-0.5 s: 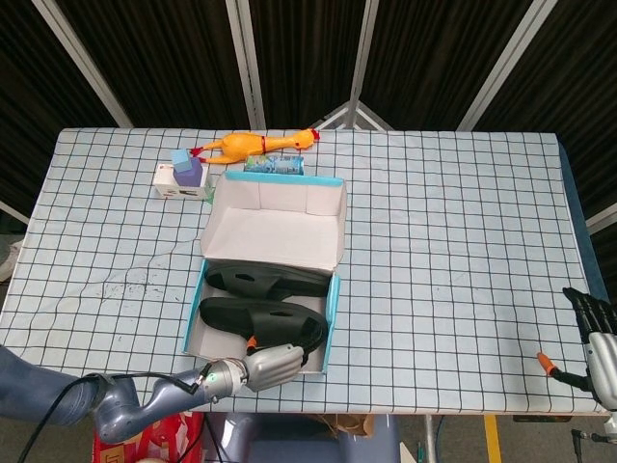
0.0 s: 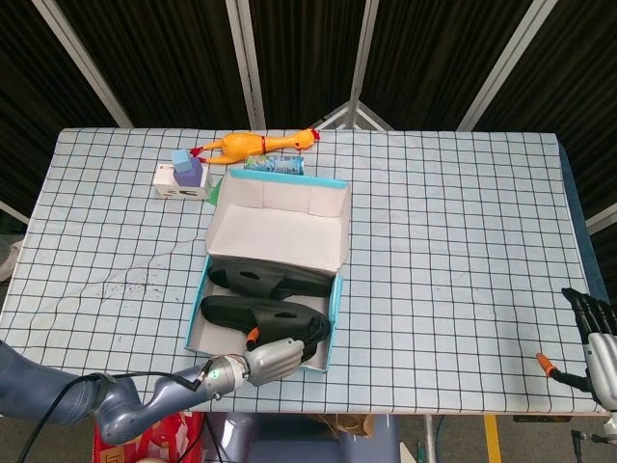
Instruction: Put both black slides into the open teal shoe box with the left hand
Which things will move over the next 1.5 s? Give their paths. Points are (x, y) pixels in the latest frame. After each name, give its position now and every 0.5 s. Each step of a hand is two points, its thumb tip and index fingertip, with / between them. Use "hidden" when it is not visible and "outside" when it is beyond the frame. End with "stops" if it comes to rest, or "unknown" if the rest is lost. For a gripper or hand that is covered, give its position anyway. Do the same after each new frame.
left robot hand: (256, 329)/(319, 316) (253, 333)/(315, 319) (250, 331)/(282, 303) (162, 332)/(176, 276)

